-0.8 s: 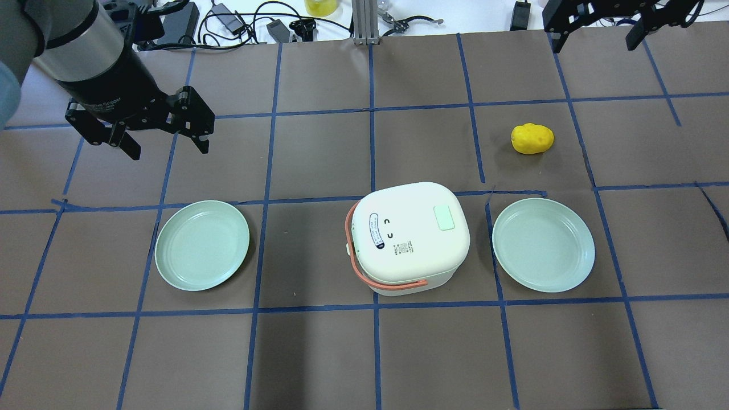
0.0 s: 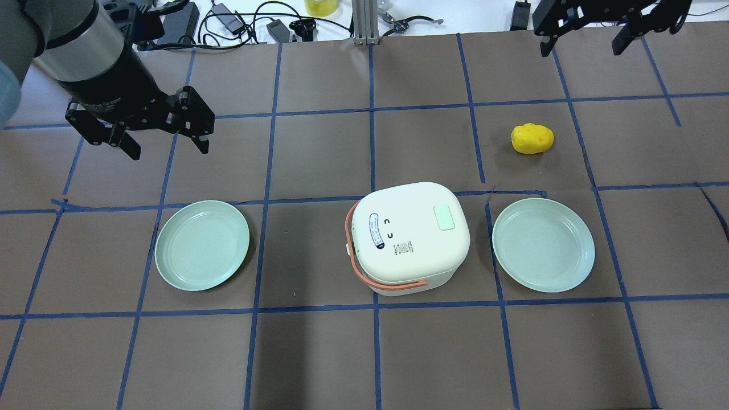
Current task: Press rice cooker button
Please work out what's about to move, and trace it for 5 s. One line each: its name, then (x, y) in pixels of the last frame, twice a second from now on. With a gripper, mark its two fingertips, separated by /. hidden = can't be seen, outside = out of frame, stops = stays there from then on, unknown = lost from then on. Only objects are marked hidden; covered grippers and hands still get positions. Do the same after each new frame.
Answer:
white rice cooker lid: (410, 231) (410, 231) (410, 231) (410, 231) (410, 231) (410, 231) (410, 231) (407, 228) (381, 221) (362, 216) (362, 216)
robot's right gripper: (546, 50)/(613, 49) (546, 51)/(613, 49) (529, 77)/(591, 76) (490, 147)/(513, 145) (467, 197)/(467, 197) (453, 224)/(453, 224) (449, 228)/(449, 228) (444, 193)/(459, 191) (470, 110)/(526, 109) (500, 77)/(562, 75) (502, 74)/(564, 73)

